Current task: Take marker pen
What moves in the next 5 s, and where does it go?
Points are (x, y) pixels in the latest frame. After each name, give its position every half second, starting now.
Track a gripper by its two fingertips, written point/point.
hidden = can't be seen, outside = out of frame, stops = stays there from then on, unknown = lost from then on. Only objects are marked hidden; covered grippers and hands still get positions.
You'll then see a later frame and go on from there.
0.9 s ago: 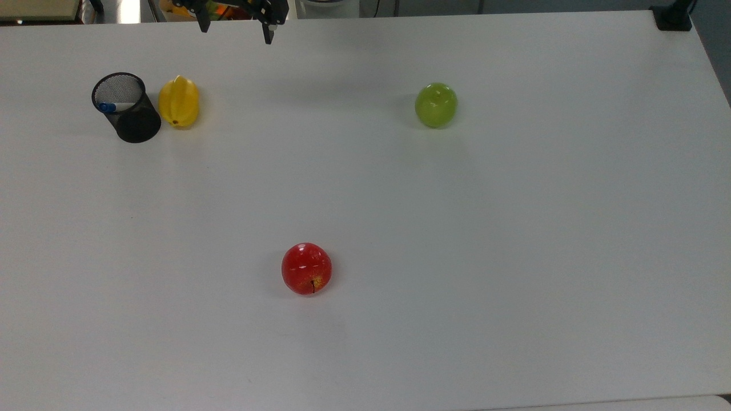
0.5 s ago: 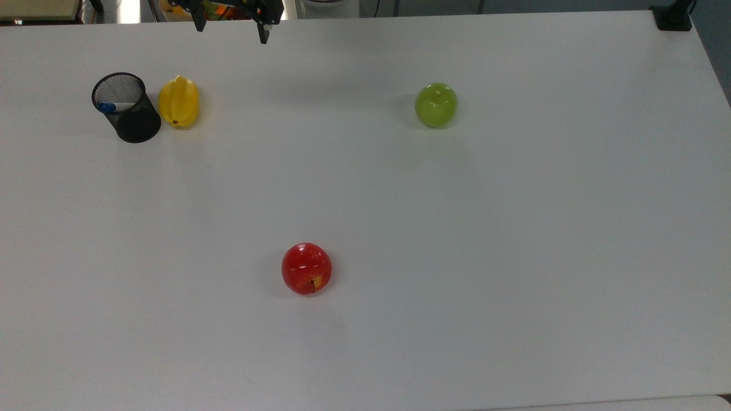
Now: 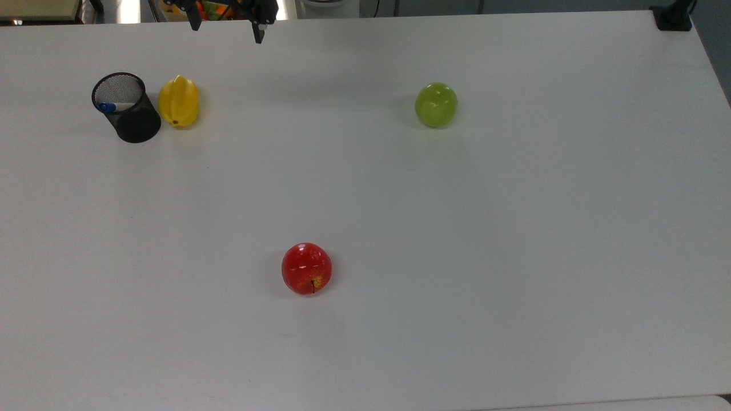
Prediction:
white marker with blue cap: (122, 107) (122, 107) (122, 107) (122, 107) (122, 107) (122, 107) (122, 107) (122, 107) (119, 106) (102, 99) (87, 84)
gripper: (201, 29)/(258, 40) (167, 25)/(225, 34) (120, 31)/(177, 35) (94, 49)/(150, 54) (82, 71)/(136, 78) (76, 93)/(127, 102) (87, 108)/(118, 113) (96, 113)/(111, 116) (98, 113)/(108, 115) (75, 101)/(85, 103) (55, 77)/(66, 79)

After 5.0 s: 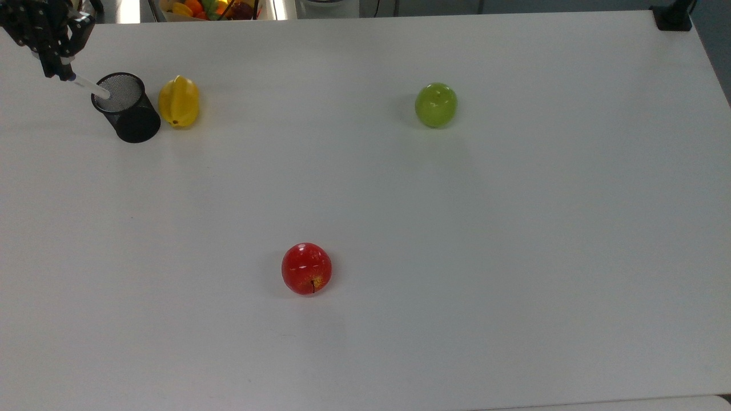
white marker with blue cap: (86, 85) (142, 68) (212, 57) (261, 59) (289, 76) (311, 92) (325, 101) (331, 110) (337, 122) (342, 132) (343, 132)
gripper: (55, 77)/(66, 80) (105, 62)/(116, 63) (185, 57)/(196, 57) (243, 62)/(254, 61) (273, 84)/(284, 83) (302, 110)/(312, 109) (315, 123)/(325, 122) (327, 133)/(337, 132) (327, 148)/(340, 147) (320, 151)/(345, 150) (272, 130)/(325, 132)

